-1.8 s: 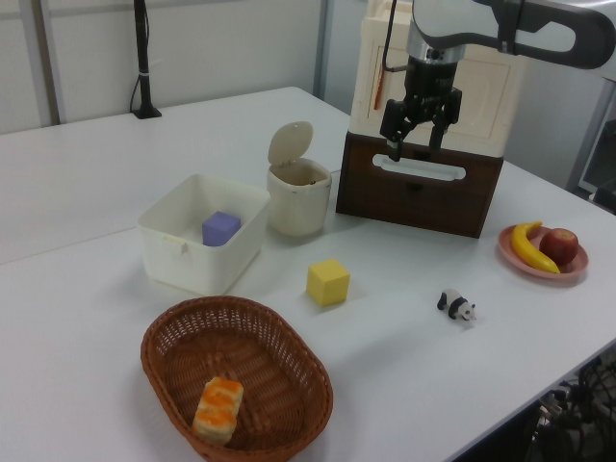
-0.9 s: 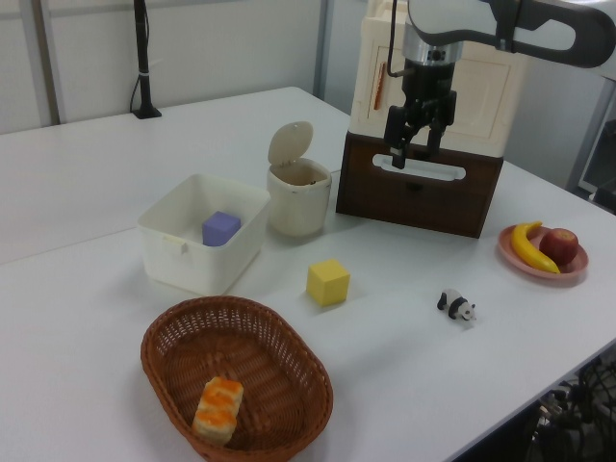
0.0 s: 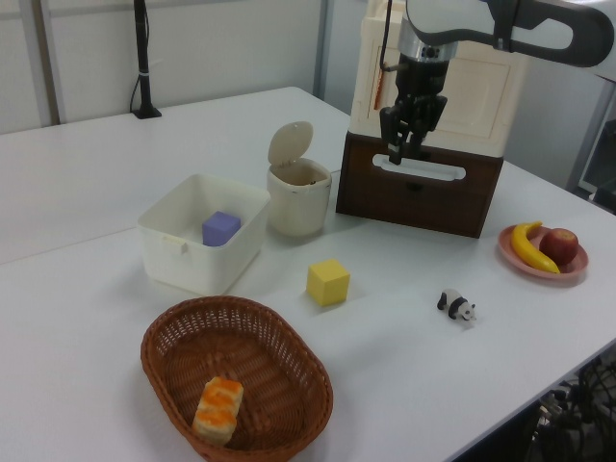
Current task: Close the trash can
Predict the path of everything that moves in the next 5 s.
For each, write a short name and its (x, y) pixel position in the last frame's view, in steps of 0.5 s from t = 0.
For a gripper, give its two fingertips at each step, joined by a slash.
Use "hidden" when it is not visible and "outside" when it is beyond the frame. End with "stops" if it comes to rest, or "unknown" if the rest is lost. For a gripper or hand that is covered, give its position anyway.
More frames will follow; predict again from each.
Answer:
gripper: (414, 156)/(395, 163) (387, 143)/(386, 144) (335, 119)/(335, 119) (314, 96)/(314, 96) (310, 95)/(309, 95) (307, 111)/(307, 111) (306, 113)/(305, 113) (301, 112)/(301, 112) (299, 113)/(299, 113) (298, 116)/(298, 116) (296, 123)/(295, 124)

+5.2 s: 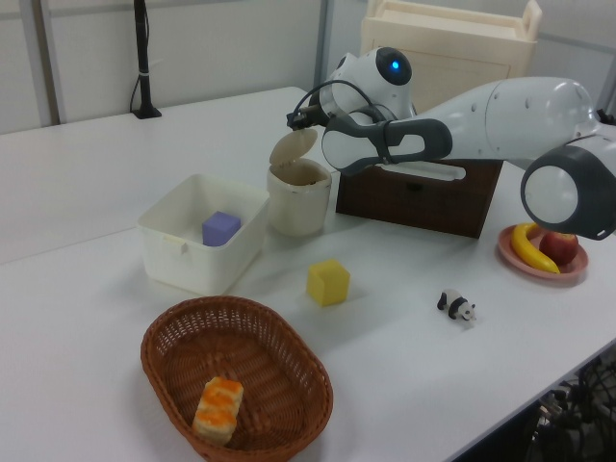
cream trash can lid: (294, 146) (296, 150) (297, 154) (298, 161) (299, 168) stops
gripper: (295, 127)/(295, 127) (301, 132)/(301, 132) (310, 137)/(310, 137) (311, 153)/(310, 153) (312, 165)/(311, 165) (313, 175)/(312, 175) (314, 167)/(313, 167) (335, 118)/(332, 119) (379, 152)/(348, 163) (412, 143)/(372, 157) (431, 141)/(391, 148)

